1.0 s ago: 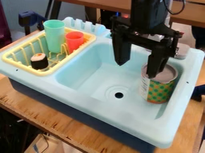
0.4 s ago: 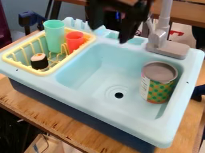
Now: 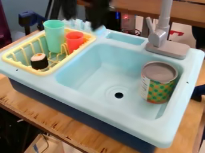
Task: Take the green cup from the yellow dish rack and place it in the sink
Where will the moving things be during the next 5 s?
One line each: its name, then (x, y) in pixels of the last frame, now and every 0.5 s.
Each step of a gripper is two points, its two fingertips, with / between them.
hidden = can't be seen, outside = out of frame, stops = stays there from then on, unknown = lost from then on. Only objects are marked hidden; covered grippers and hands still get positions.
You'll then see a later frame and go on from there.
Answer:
green cup: (55, 36) (55, 36) (55, 36) (55, 36) (53, 36) (53, 36) (52, 36) (52, 24) (67, 21) (101, 37) (114, 64)
black gripper: (69, 20)/(94, 30) (53, 19)/(76, 26) (38, 17)/(58, 22) (44, 24)/(62, 29) (48, 26)/(65, 31) (49, 31)/(63, 35) (52, 33)/(59, 36) (53, 20)/(58, 23) (70, 17)/(74, 20) (105, 33)/(109, 36) (118, 63)/(123, 66)

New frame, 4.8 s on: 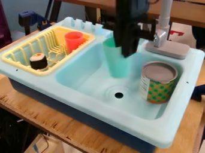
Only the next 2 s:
green cup: (117, 57) (110, 75) (104, 87) stops
black gripper: (120, 54)/(126, 57) (114, 76)/(119, 79) (108, 90)/(113, 93) (102, 82)/(120, 90) (80, 46)/(109, 55)

